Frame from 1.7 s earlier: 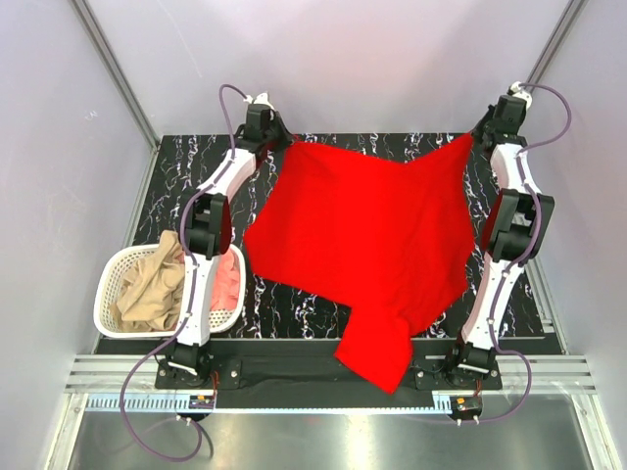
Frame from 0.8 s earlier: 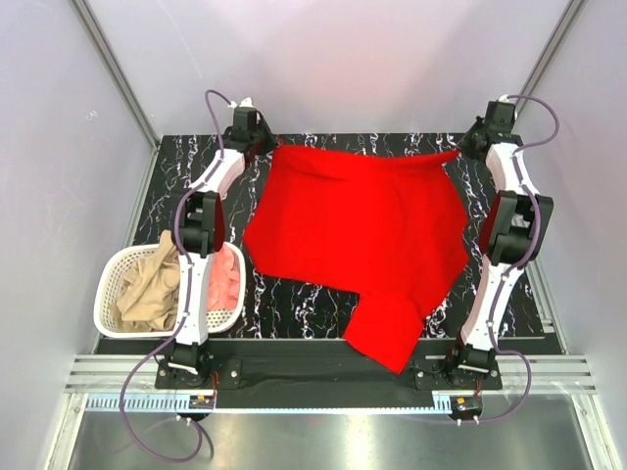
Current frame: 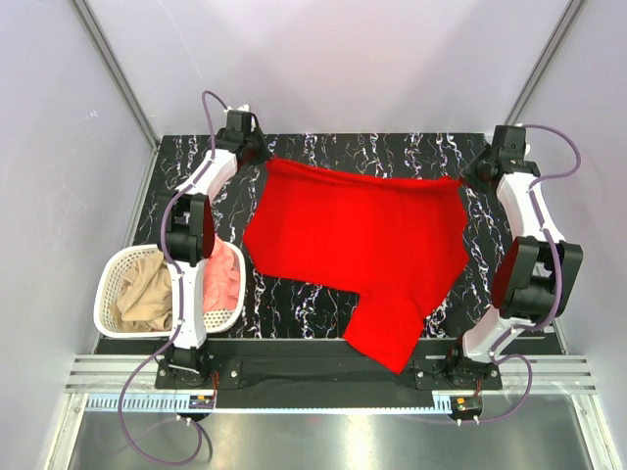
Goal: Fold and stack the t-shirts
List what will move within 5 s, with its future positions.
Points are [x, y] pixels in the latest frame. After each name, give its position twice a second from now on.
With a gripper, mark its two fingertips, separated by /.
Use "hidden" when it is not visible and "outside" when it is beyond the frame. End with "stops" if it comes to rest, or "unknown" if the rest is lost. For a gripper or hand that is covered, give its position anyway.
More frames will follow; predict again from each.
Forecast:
robot's left gripper: [271, 156]/[271, 156] [271, 160]/[271, 160] [271, 162]/[271, 162] [260, 192]/[274, 184] [263, 160]/[273, 153] [283, 177]/[290, 172] [282, 180]/[290, 174] [281, 186]/[288, 181] stops
robot's right gripper: [462, 178]/[462, 178] [466, 193]/[466, 193] [460, 215]/[460, 215] [441, 246]/[447, 254] [444, 189]/[457, 200] [445, 199]/[456, 208] [451, 197]/[458, 203] [459, 205]/[460, 207] [452, 196]/[461, 205] [454, 192]/[464, 202] [452, 190]/[459, 198]

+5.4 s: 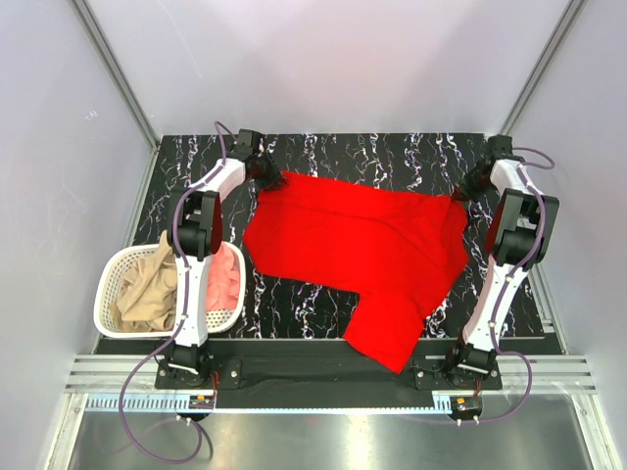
red t-shirt: [364, 251] [365, 251] [378, 241] [390, 231] [390, 231] [390, 231] [390, 231] [390, 231] [396, 230] stops
robot's left gripper: [282, 186]/[287, 182] [282, 186]/[287, 182] [276, 175]/[282, 169] [274, 185]/[289, 177] [265, 216]/[282, 212] [257, 210]/[267, 208] [251, 230]/[260, 226] [252, 230]/[260, 226] [262, 226]/[271, 222] [285, 241]/[298, 237] [309, 224]/[320, 220]
robot's right gripper: [455, 198]/[455, 198] [463, 208]/[463, 208] [465, 188]/[465, 188] [451, 149]/[464, 164] [385, 170]/[403, 181] [295, 250]/[310, 249] [280, 256]/[295, 254] [292, 254]/[292, 254] [323, 217]/[326, 218] [354, 210]/[366, 213] [405, 232]/[412, 235]

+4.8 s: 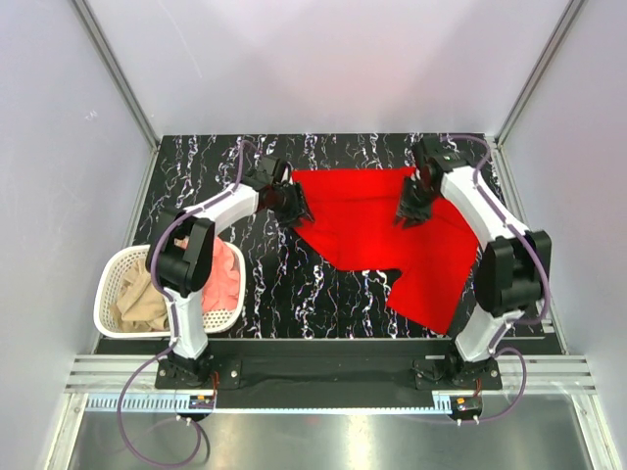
red t-shirt: [397, 230] [397, 230] [397, 230] [394, 231] [387, 233] [383, 233] [377, 226] [369, 222] stops
robot's left gripper: [304, 225]/[315, 221] [310, 229]/[321, 225] [316, 227]/[320, 226] [297, 233]/[297, 233] [270, 267]/[270, 267] [261, 274]/[261, 274] [260, 248]/[260, 248] [257, 231]/[257, 231] [262, 239]/[262, 239] [262, 244]/[262, 244] [265, 245]/[265, 245]
robot's right gripper: [394, 224]/[402, 227] [408, 231]/[415, 234] [408, 236]/[416, 239] [393, 228]/[408, 233] [348, 214]/[373, 216] [346, 214]/[371, 214] [336, 201]/[361, 201] [351, 201]/[380, 206] [416, 272]/[436, 286] [429, 226]/[442, 239] [433, 160]/[444, 169]

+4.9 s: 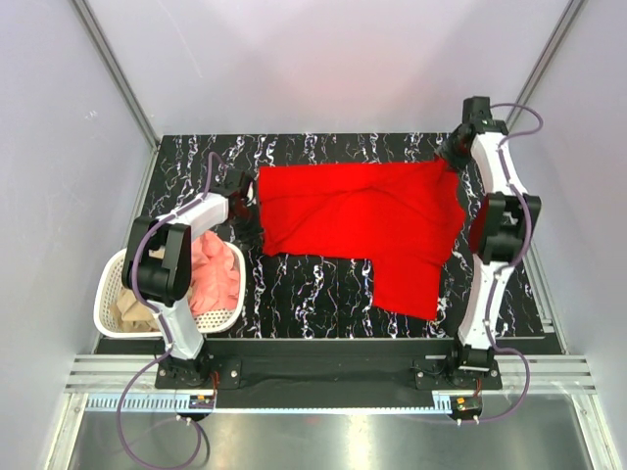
robot's right gripper: [436, 160]/[446, 169] [415, 176]/[426, 182] [418, 186]/[426, 189] [422, 181]/[422, 181] stops

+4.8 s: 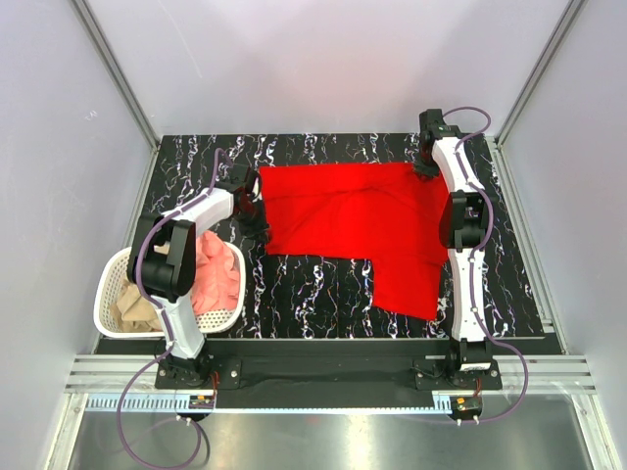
robot's right gripper: [422, 177]/[426, 179] [423, 178]/[425, 179] [421, 179]/[424, 181] [422, 182]/[422, 182] [408, 204]/[408, 204] [380, 234]/[391, 240] [414, 274]/[415, 275] [427, 305]/[438, 321] [434, 309]/[440, 325] [434, 305]/[439, 317] [432, 302]/[438, 312]

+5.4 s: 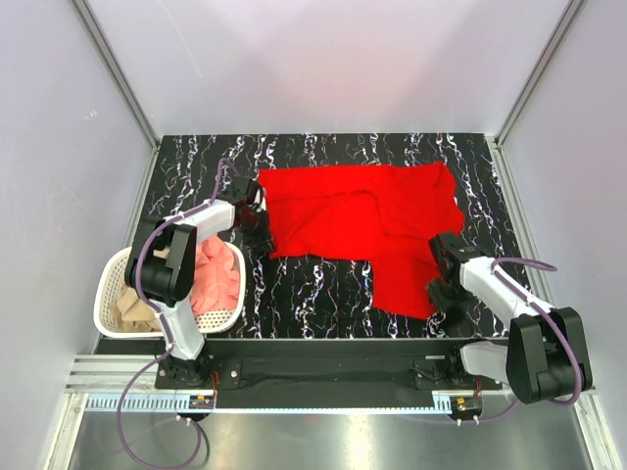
robot's left gripper: [275, 251]/[275, 251] [275, 251]/[275, 251] [275, 251]/[275, 251] [276, 246]/[276, 246] [276, 246]/[276, 246] [276, 246]/[276, 246] [276, 247]/[276, 247] [272, 253]/[272, 253] [261, 256]/[261, 256] [251, 255]/[251, 255] [260, 223]/[260, 223]
robot's right gripper: [431, 303]/[435, 310] [428, 304]/[434, 314] [405, 270]/[411, 278] [410, 260]/[418, 270] [423, 274]/[428, 281] [419, 273]/[428, 282] [419, 269]/[420, 269] [429, 275]/[429, 275] [445, 293]/[445, 293] [453, 285]/[453, 285] [460, 234]/[460, 234]

